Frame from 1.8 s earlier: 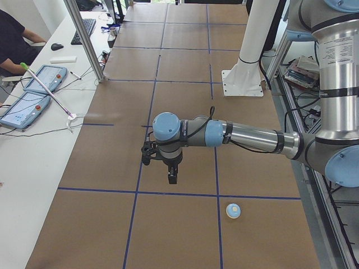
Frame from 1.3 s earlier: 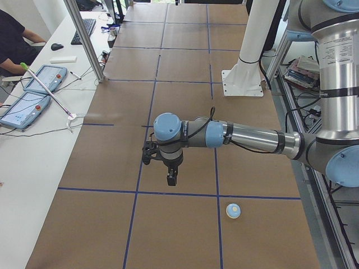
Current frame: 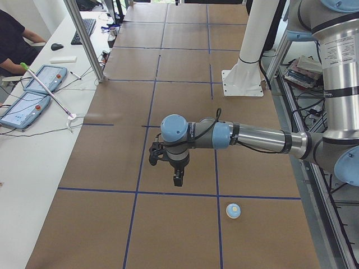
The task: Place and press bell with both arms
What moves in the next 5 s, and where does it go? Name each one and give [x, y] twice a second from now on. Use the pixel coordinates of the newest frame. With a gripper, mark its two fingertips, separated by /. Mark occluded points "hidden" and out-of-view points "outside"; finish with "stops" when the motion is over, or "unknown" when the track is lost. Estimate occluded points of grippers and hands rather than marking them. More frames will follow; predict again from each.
robot's left gripper: [180, 183]/[183, 164] [185, 176]/[188, 157] [186, 173]/[188, 154] [194, 187]/[197, 169] [222, 209]/[222, 190] [230, 219]/[229, 199] [227, 216]/[226, 197] [228, 218]/[228, 200] [231, 219]/[230, 200] [232, 219]/[231, 202] [227, 200]/[225, 187]

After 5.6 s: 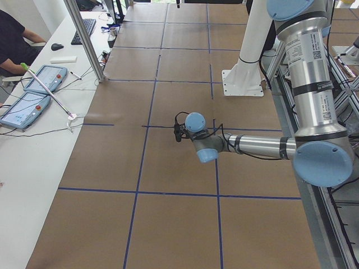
robot's left gripper: [197, 142]/[195, 131] [179, 109]/[177, 99] [168, 84]/[166, 76] [164, 82]/[162, 75] [167, 82]/[166, 76] [170, 81]/[168, 76] [170, 82]/[168, 76] [168, 81]/[166, 74] [163, 71]/[161, 62] [162, 86]/[160, 75] [163, 101]/[163, 90]
robot's right gripper: [179, 9]/[178, 5] [179, 10]/[178, 5] [179, 10]/[177, 6] [179, 10]/[178, 6] [179, 11]/[178, 7] [179, 11]/[178, 7] [179, 11]/[178, 7] [179, 11]/[177, 7] [175, 15]/[173, 11] [164, 30]/[166, 27] [163, 58]/[165, 56]

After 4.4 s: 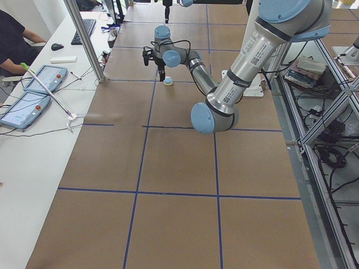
robot's left gripper: [162, 81]/[160, 71] [163, 96]/[163, 85] [162, 108]/[164, 97] [163, 108]/[164, 97] [163, 107]/[164, 96] [163, 107]/[164, 95] [163, 106]/[165, 95] [163, 106]/[165, 95] [164, 109]/[166, 98] [162, 121]/[166, 109] [164, 142]/[170, 127]
robot's right gripper: [167, 24]/[168, 21] [163, 52]/[166, 49] [165, 69]/[165, 69] [167, 74]/[167, 74] [167, 76]/[167, 76] [167, 77]/[167, 77] [167, 77]/[167, 77] [169, 60]/[169, 60] [170, 35]/[170, 35] [170, 16]/[170, 14] [172, 4]/[172, 0]

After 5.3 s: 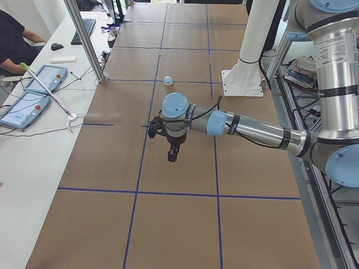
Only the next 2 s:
robot's left gripper: [174, 160]/[180, 143] [180, 175]/[184, 156] [180, 183]/[182, 162] [176, 200]/[178, 180] [175, 192]/[178, 172]

